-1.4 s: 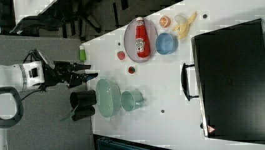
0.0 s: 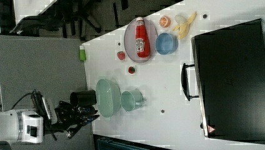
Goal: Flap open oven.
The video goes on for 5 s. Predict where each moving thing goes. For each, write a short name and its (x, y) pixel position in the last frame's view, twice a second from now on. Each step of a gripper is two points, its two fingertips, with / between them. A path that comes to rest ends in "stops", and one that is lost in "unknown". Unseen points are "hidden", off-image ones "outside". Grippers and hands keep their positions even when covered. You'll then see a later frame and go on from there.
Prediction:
oven door with black handle: (195, 82) (195, 82) (195, 82) (195, 82) (195, 82) (195, 82) (193, 81) (191, 81) (188, 80) stops
robot gripper: (97, 111)/(99, 116) (124, 107)/(127, 110) (148, 102)/(152, 104) (164, 94)/(167, 95) (179, 87)/(182, 87) (191, 81)/(194, 80) (190, 81)/(192, 81) (185, 82)/(187, 82) (178, 83)/(179, 83) (178, 83)/(180, 83) (150, 78)/(152, 80)

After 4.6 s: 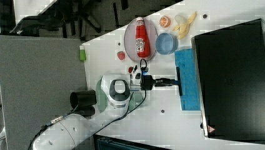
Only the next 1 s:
robot gripper: (178, 82)/(181, 83) (146, 77)/(148, 79) (113, 73)/(116, 75)

